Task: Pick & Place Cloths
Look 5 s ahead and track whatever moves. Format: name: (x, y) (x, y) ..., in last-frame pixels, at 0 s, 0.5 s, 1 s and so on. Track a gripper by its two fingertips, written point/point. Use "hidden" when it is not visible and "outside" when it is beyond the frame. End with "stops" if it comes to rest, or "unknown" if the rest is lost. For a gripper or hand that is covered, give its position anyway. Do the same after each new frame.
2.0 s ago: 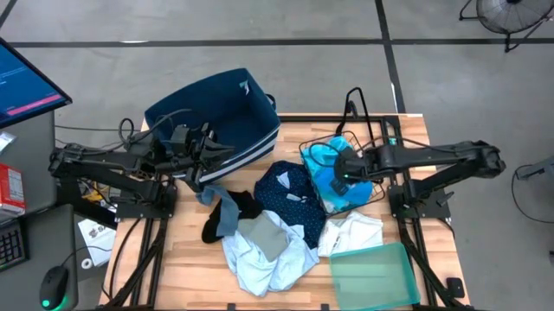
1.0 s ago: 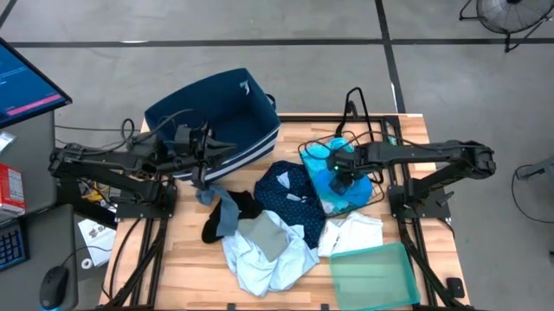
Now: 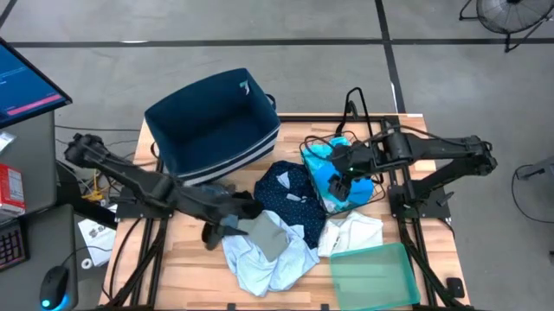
light gray sock: (263, 235) (263, 235) (263, 235) (263, 235) (265, 238) (270, 227) (263, 198) (250, 181) (253, 180) (260, 182) (285, 190)
robot's left gripper: (252, 220)/(248, 233) (265, 232)/(263, 244) (284, 231)/(280, 243) (289, 239)/(284, 251) (282, 243)/(281, 244) (283, 224)/(283, 224) (259, 185)/(259, 185) (254, 165)/(254, 165) (258, 166)/(258, 166) (262, 168)/(262, 168) (264, 182)/(264, 189)
robot's right gripper: (329, 181)/(336, 169) (330, 194)/(336, 182) (333, 205)/(339, 192) (335, 209)/(340, 196) (335, 211)/(340, 198) (324, 214)/(328, 200) (285, 211)/(288, 193) (262, 197)/(269, 179) (255, 189)/(263, 172) (258, 178)/(259, 175) (289, 172)/(289, 172)

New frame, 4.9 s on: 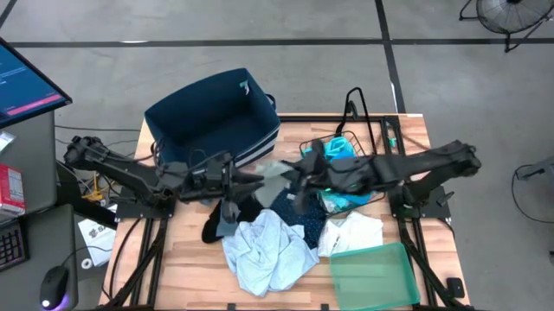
light gray sock: (273, 181) (336, 225) (400, 270) (384, 278) (373, 284) stops
robot's left gripper: (264, 179)/(264, 183) (264, 180)/(263, 193) (264, 183)/(263, 195) (264, 183)/(263, 195) (264, 181)/(263, 194) (257, 204)/(257, 217) (243, 208)/(244, 221) (242, 197)/(243, 209) (235, 196)/(234, 208) (223, 201)/(223, 211) (223, 210)/(223, 210)
robot's right gripper: (277, 171)/(277, 170) (354, 214)/(354, 214) (390, 261)/(390, 261) (381, 268)/(381, 268) (364, 278)/(367, 273) (366, 284)/(374, 266) (365, 277)/(374, 259) (364, 277)/(373, 259) stops

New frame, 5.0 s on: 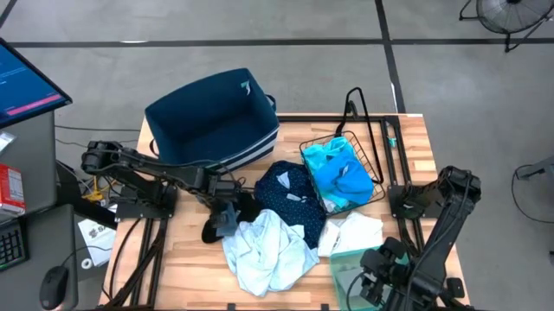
slate blue sock: (222, 210) (222, 210) (222, 210) (222, 210) (223, 210) (226, 212) (242, 212) (265, 211) (276, 204) stops
robot's left gripper: (223, 210)/(223, 210) (243, 216)/(243, 216) (242, 211)/(242, 216) (233, 201)/(231, 218) (219, 206)/(220, 211) (229, 211)/(229, 211) (256, 212)/(256, 212) (277, 206)/(277, 206) (281, 190)/(281, 190) stops
robot's right gripper: (361, 274)/(370, 257) (359, 273)/(368, 255) (356, 275)/(364, 256) (356, 276)/(364, 257) (355, 274)/(363, 256) (356, 274)/(362, 255) (354, 265)/(359, 244) (342, 240)/(348, 220) (318, 234)/(323, 211) (298, 211)/(305, 189) (286, 209)/(291, 187)

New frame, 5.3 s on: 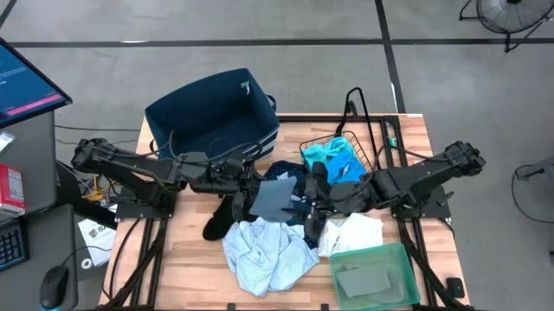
slate blue sock: (274, 200) (275, 201) (272, 203) (272, 204) (276, 206) (277, 202) (297, 185) (340, 197) (370, 238) (383, 262) (384, 274)
robot's left gripper: (281, 187)/(281, 187) (280, 191)/(280, 191) (281, 188)/(281, 188) (281, 186)/(281, 186) (281, 185)/(281, 185) (281, 184)/(281, 184) (280, 178)/(280, 186) (281, 175)/(280, 190) stops
robot's right gripper: (282, 208)/(287, 186) (293, 198)/(298, 176) (283, 205)/(288, 183) (281, 211)/(284, 189) (279, 211)/(281, 190) (279, 191)/(279, 191) (294, 171)/(294, 171) (338, 176)/(338, 176) (370, 226)/(370, 226) (380, 246)/(380, 246) (386, 263)/(386, 263)

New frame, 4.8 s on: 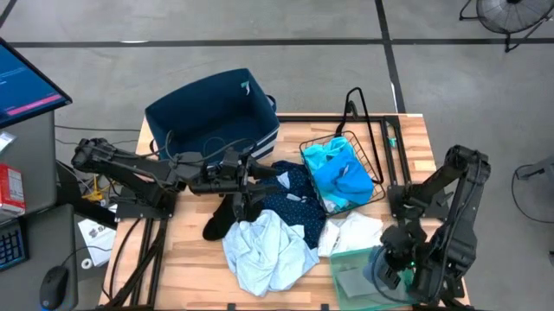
slate blue sock: (383, 268) (378, 277) (373, 277) (372, 271) stops
black sock: (231, 214) (231, 214) (231, 214) (231, 214) (231, 214) (231, 214) (230, 213) (232, 213) (240, 212) (250, 208) (259, 205)
robot's left gripper: (281, 173)/(280, 186) (281, 173)/(280, 186) (280, 173)/(281, 186) (264, 185)/(268, 200) (239, 199)/(245, 210) (215, 202)/(223, 211) (212, 207)/(215, 211) (225, 214)/(225, 215) (238, 212)/(238, 212) (249, 194)/(249, 194) (261, 187)/(261, 187)
robot's right gripper: (381, 253)/(381, 253) (389, 269)/(389, 269) (382, 273)/(387, 267) (378, 279)/(387, 264) (378, 279)/(387, 264) (374, 277)/(384, 262) (372, 274)/(381, 259) (372, 275)/(380, 259) (368, 268)/(374, 251) (346, 220)/(353, 203) (311, 197)/(320, 179)

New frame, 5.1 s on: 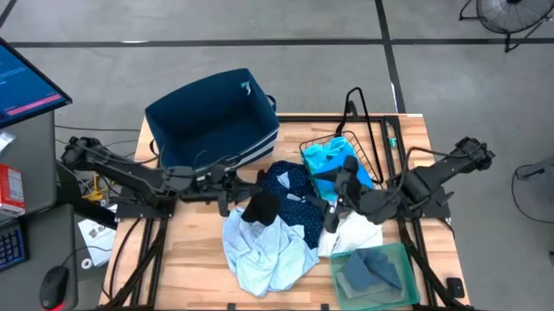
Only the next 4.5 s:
black sock: (261, 204) (262, 197) (261, 198) (271, 199) (284, 194) (301, 186) (365, 238) (392, 262) (393, 273) (384, 274)
robot's left gripper: (262, 188)/(262, 188) (263, 179)/(263, 179) (264, 180)/(264, 180) (280, 187)/(280, 187) (282, 185)/(282, 185) (282, 190)/(281, 191) (277, 210)/(274, 218) stops
robot's right gripper: (305, 193)/(313, 175) (284, 197)/(290, 178) (275, 196)/(281, 178) (273, 197)/(278, 179) (277, 190)/(277, 189) (301, 177)/(301, 177) (367, 229)/(367, 229) (404, 251)/(404, 251) (380, 271)/(380, 271) (377, 275)/(377, 275)

